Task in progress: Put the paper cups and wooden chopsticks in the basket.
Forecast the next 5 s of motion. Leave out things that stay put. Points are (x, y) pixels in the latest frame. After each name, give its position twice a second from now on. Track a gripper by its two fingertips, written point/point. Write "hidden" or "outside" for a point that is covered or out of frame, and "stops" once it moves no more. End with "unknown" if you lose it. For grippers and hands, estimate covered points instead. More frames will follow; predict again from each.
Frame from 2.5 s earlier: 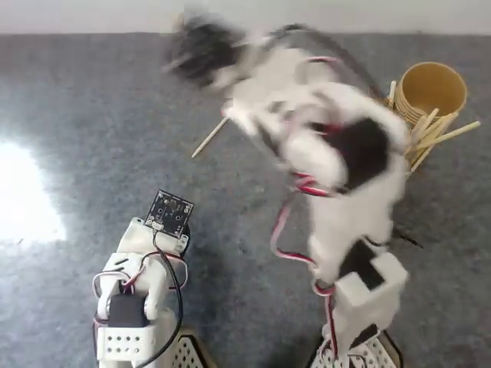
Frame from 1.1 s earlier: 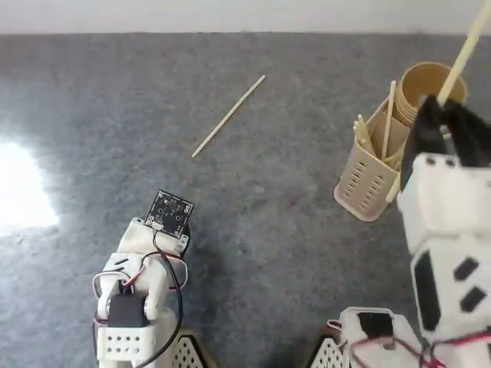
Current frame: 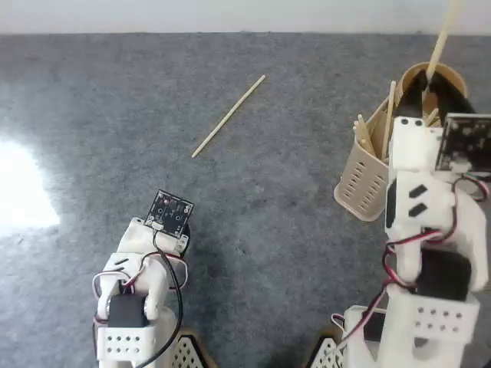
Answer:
wooden chopstick: (428, 81) (406, 99) (404, 126) (417, 147) stops
left gripper: (170, 215)/(176, 217) (170, 215)/(176, 217) (170, 215)/(176, 217) (170, 215)/(176, 217) (170, 215)/(176, 217) (157, 197)/(174, 200) (155, 166)/(180, 172) (180, 135)/(213, 150) (201, 124)/(230, 142) (188, 128)/(214, 143) (195, 124)/(219, 141)
right gripper: (423, 71)/(437, 74) (400, 100)/(411, 102) (389, 119)/(414, 121) (392, 135)/(440, 137) (393, 174)/(447, 173) (379, 198)/(412, 197) (366, 206)/(378, 205) (364, 208)/(373, 207) stops

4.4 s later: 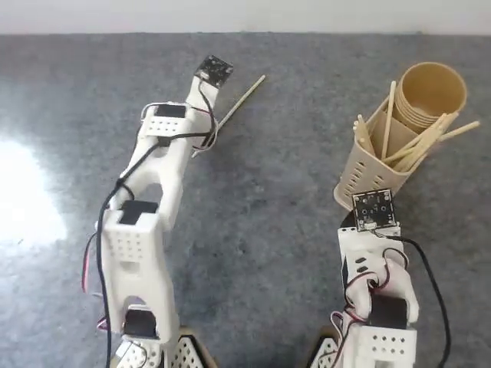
wooden chopstick: (229, 117) (229, 117) (229, 117) (232, 117) (225, 110) (235, 119) (232, 146) (231, 157) stops
left gripper: (187, 129)/(213, 143) (193, 123)/(219, 140) (201, 125)/(222, 143) (218, 127)/(223, 132) (213, 117)/(218, 123) (223, 117)/(229, 123) (227, 145)/(237, 153) (219, 151)/(237, 164) (216, 149)/(236, 165) (224, 152)/(237, 163) (231, 155)/(237, 160)

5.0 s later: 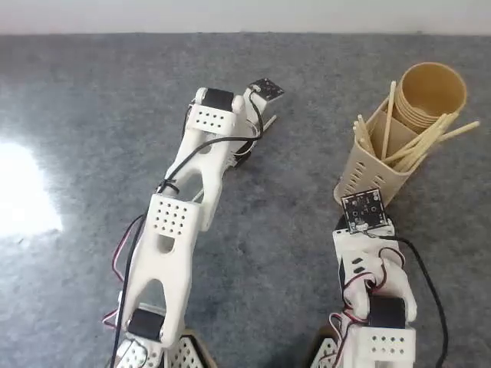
wooden chopstick: (234, 158) (246, 131) (248, 143) (268, 137) (288, 131) (330, 128) (377, 125) (424, 123) (433, 123) stops
left gripper: (231, 155)/(237, 160) (240, 131)/(246, 136) (242, 143)/(248, 148) (263, 136)/(270, 141) (285, 129)/(292, 134) (327, 125)/(334, 131) (373, 123)/(380, 128) (420, 120)/(426, 126) (361, 108)/(380, 118) (275, 94)/(311, 109) (185, 92)/(231, 110)

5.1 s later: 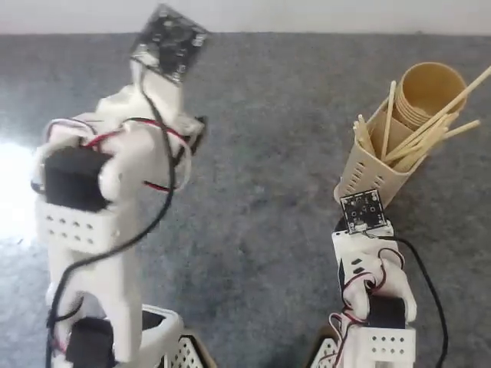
left gripper: (164, 103)/(206, 117) (147, 184)/(169, 192) (143, 205)/(157, 209) (138, 216)/(148, 217) (138, 222)/(146, 222) stops
right gripper: (354, 211)/(362, 209) (354, 211)/(362, 209) (354, 213)/(362, 212) (355, 235)/(363, 233) (361, 248)/(369, 248) stops

